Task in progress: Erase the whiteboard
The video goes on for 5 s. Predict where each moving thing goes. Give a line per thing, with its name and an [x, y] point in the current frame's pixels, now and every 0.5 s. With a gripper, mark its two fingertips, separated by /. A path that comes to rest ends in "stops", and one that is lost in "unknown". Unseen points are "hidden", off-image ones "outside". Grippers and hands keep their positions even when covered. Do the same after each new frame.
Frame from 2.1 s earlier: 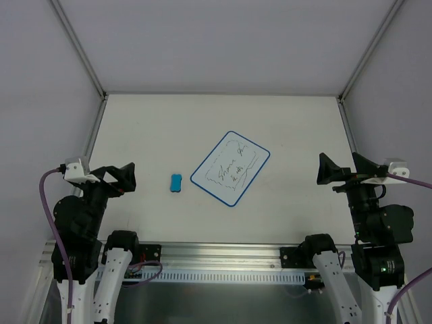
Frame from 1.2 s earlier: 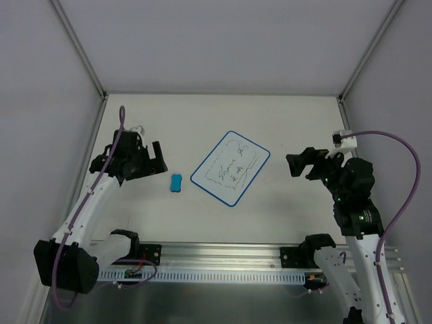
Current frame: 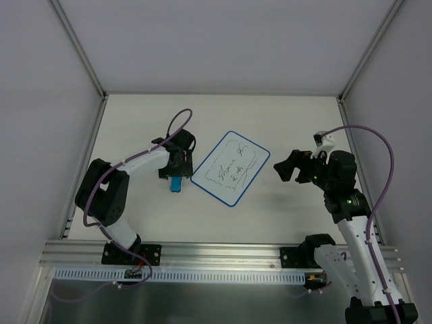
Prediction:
blue eraser: [176, 183] [176, 183] [180, 179] [184, 175] [197, 168] [201, 166] [200, 169] [200, 172] [215, 169] [207, 170] [191, 172]
blue-framed whiteboard: [230, 169] [230, 169] [230, 169] [230, 169] [230, 169] [228, 171] [225, 173] [217, 180] stops
robot's left gripper: [171, 177]/[187, 176] [173, 180]/[184, 179] [175, 181]/[181, 181] [183, 173]/[189, 173] [202, 162]/[207, 163] [201, 164]/[207, 165] [201, 167]/[206, 168] [200, 170]/[206, 171] [215, 168]/[221, 169] [205, 169]/[210, 169] [190, 171]/[195, 171]
robot's right gripper: [275, 165]/[295, 163] [275, 165]/[295, 163] [275, 165]/[295, 163] [273, 164]/[293, 164] [267, 149]/[282, 152] [257, 137]/[266, 141] [253, 149]/[257, 151] [253, 164]/[254, 165] [251, 164]/[254, 165] [252, 167]/[252, 167] [252, 168]/[252, 168]

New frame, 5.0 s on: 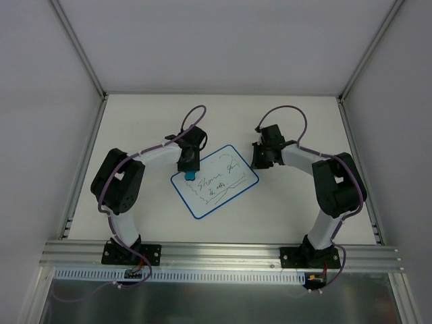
blue eraser: [190, 172] [211, 176] [183, 178] [204, 185] [199, 191] [192, 192] [192, 196] [205, 208] [203, 202] [199, 181] [211, 166]
robot's left gripper: [190, 171]/[195, 171] [208, 175]/[214, 176] [181, 178]/[187, 177] [211, 186]/[216, 187] [195, 191]/[201, 190] [185, 191]/[191, 191] [191, 195]/[197, 196] [204, 206]/[210, 208] [201, 200]/[207, 201] [196, 178]/[202, 178] [211, 164]/[217, 165]

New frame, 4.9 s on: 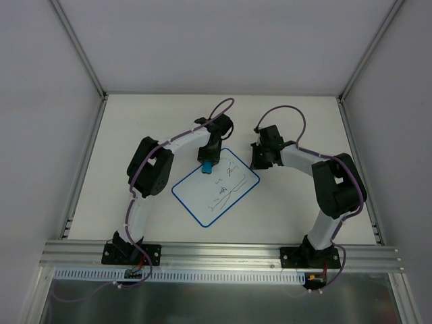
blue eraser: [208, 165] [223, 171] [209, 184] [221, 182] [219, 186] [198, 187] [216, 198] [206, 201] [203, 200] [206, 196] [206, 196]
robot's left gripper: [208, 165]/[213, 165] [223, 170]/[228, 172] [207, 182]/[213, 183] [220, 182]/[226, 183] [218, 184]/[223, 185] [194, 183]/[199, 184] [220, 198]/[225, 200] [202, 199]/[208, 200] [205, 195]/[211, 196] [195, 179]/[206, 179] [164, 195]/[174, 193]
robot's right gripper: [251, 168]/[251, 168] [251, 168]/[251, 168] [251, 168]/[251, 168] [251, 168]/[251, 168] [251, 168]/[251, 168] [251, 168]/[251, 168] [251, 168]/[251, 168] [251, 168]/[251, 168] [251, 169]/[256, 169] [247, 173]/[268, 170] [216, 190]/[233, 183]

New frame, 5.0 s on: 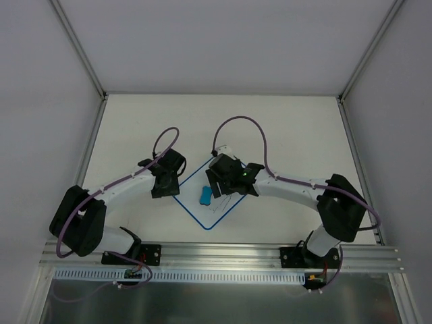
robot's right gripper: [216, 190]/[233, 183] [202, 193]/[219, 188] [202, 194]/[215, 190] [201, 193]/[214, 191] [203, 192]/[211, 192] [199, 192]/[209, 191] [200, 190]/[210, 186] [202, 191]/[217, 188] [201, 187]/[215, 186] [205, 189]/[212, 188] [202, 191]/[210, 189]

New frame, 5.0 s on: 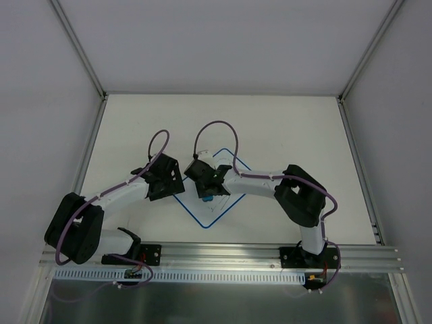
blue eraser: [206, 192] [195, 192] [204, 191] [229, 184] [222, 186] [216, 188] [213, 197] [212, 200] [231, 192] [212, 196] [217, 201]
blue-framed whiteboard: [215, 188] [215, 188] [217, 187] [234, 182] [226, 184] [218, 186] stops
robot's left gripper: [164, 195]/[181, 190] [166, 192]/[183, 186] [166, 191]/[183, 185] [166, 191]/[183, 185] [171, 194]/[186, 188] [182, 188]/[188, 186] [191, 182]/[192, 182] [194, 182]/[194, 182] [196, 181]/[196, 181] stops
robot's right gripper: [202, 191]/[210, 189] [191, 190]/[198, 188] [200, 190]/[207, 187] [226, 183]/[233, 182] [207, 186]/[214, 184] [211, 187]/[218, 185] [206, 199]/[213, 196] [208, 200]/[215, 198] [227, 190]/[235, 190] [206, 197]/[213, 194] [217, 198]/[224, 197]

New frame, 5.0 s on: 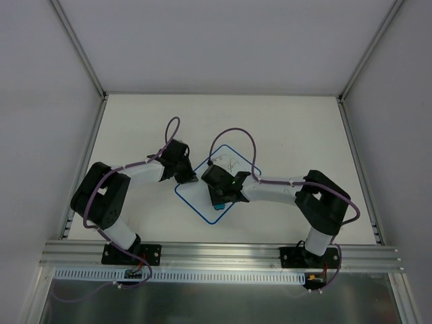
blue eraser: [217, 201] [212, 203] [213, 205] [214, 204] [214, 204] [219, 201] [228, 193] [234, 182] [238, 177] [220, 186] [254, 167]
robot's right gripper: [215, 199]/[222, 198] [221, 195]/[228, 193] [211, 203]/[218, 200] [228, 195]/[235, 193] [211, 204]/[217, 200] [221, 198]/[228, 196] [213, 201]/[220, 199] [226, 184]/[233, 183] [239, 175]/[246, 174] [212, 187]/[219, 185] [250, 167]/[256, 167]

